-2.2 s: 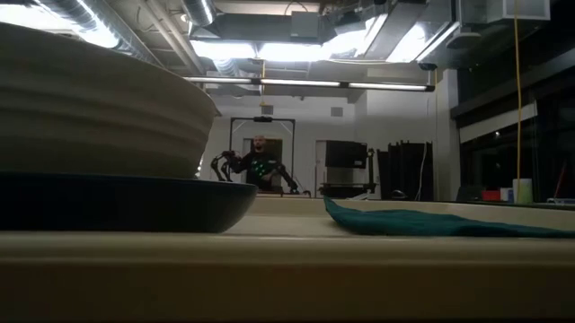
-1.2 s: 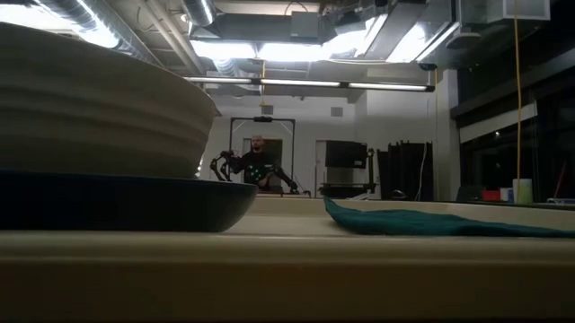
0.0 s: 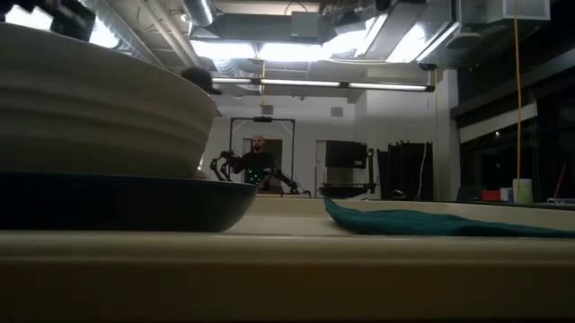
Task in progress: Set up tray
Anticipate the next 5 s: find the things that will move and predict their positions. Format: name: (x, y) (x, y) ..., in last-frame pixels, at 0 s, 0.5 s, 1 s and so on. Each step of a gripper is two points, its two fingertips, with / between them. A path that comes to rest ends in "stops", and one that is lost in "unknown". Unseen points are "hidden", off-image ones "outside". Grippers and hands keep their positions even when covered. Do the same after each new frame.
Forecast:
robot's left gripper: outside outside (166, 47)/(165, 45) outside outside outside outside outside outside stops
robot's right gripper: outside outside outside outside outside outside outside (357, 28)/(363, 46) (357, 88)/(373, 101) (346, 127)/(371, 138) (320, 116)/(345, 132)

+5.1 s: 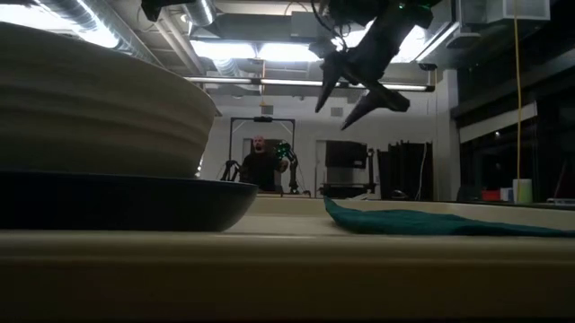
robot's right gripper: (317, 113)/(342, 130) (316, 154)/(344, 167) (327, 170)/(356, 180) (337, 174)/(366, 183) (329, 191)/(358, 200) (329, 190)/(356, 200) (330, 199)/(358, 208) (330, 201)/(357, 210) (330, 206)/(356, 214) (342, 210)/(352, 213) (342, 210)/(347, 212)

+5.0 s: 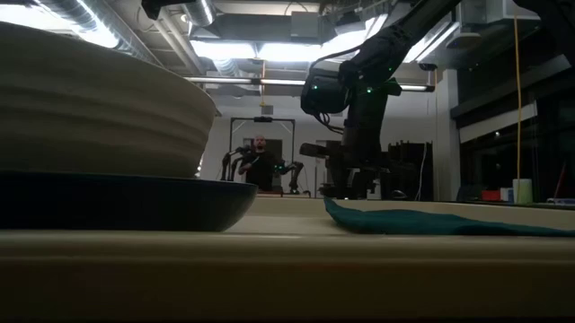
orange-handled knife: (349, 199) (349, 199) (340, 198) (316, 157) (325, 126) (388, 101) (494, 109) (511, 181) (505, 190) (508, 196) (510, 223)
robot's right gripper: (342, 210)/(347, 212) (342, 210)/(347, 212) (333, 205)/(338, 207) (307, 159)/(311, 161) (320, 131)/(326, 132) (380, 114)/(389, 115) (475, 125)/(487, 125) (504, 198)/(516, 198) (500, 202)/(511, 202) (505, 207)/(517, 207) (511, 234)/(524, 234)

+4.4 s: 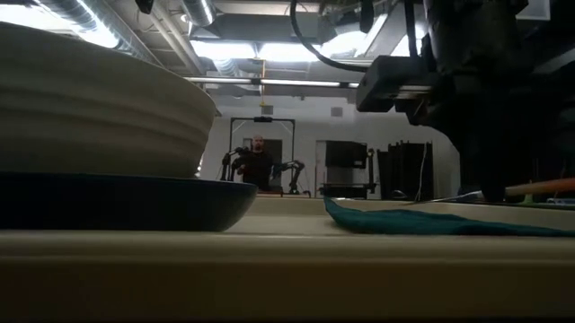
orange-handled knife: (508, 191) (510, 217) (512, 226) stops
robot's right gripper: (504, 203)/(516, 203) (510, 233)/(522, 232) (501, 235)/(524, 233) (505, 232)/(533, 230) (435, 153)/(469, 153) (344, 64)/(381, 69) (332, 88)/(361, 90) (335, 149)/(360, 150) (338, 170)/(360, 171) (343, 190)/(365, 192) (339, 197)/(361, 200)

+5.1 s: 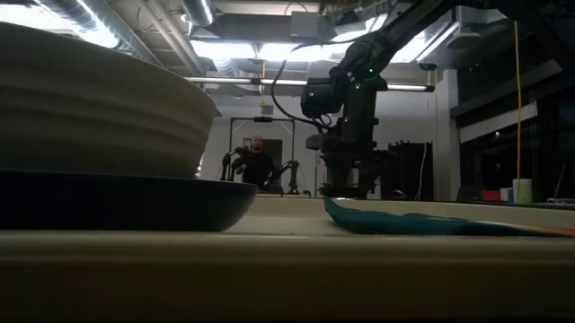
metal utensil: (350, 199) (350, 199) (350, 199) (350, 199) (349, 198) (338, 176) (311, 85) hidden hidden hidden hidden
robot's right gripper: (340, 197)/(361, 200) (344, 198)/(358, 199) (350, 212)/(370, 215) (353, 212)/(366, 213) (356, 213)/(358, 213) (341, 192)/(343, 192) (287, 83)/(289, 85) outside outside outside outside

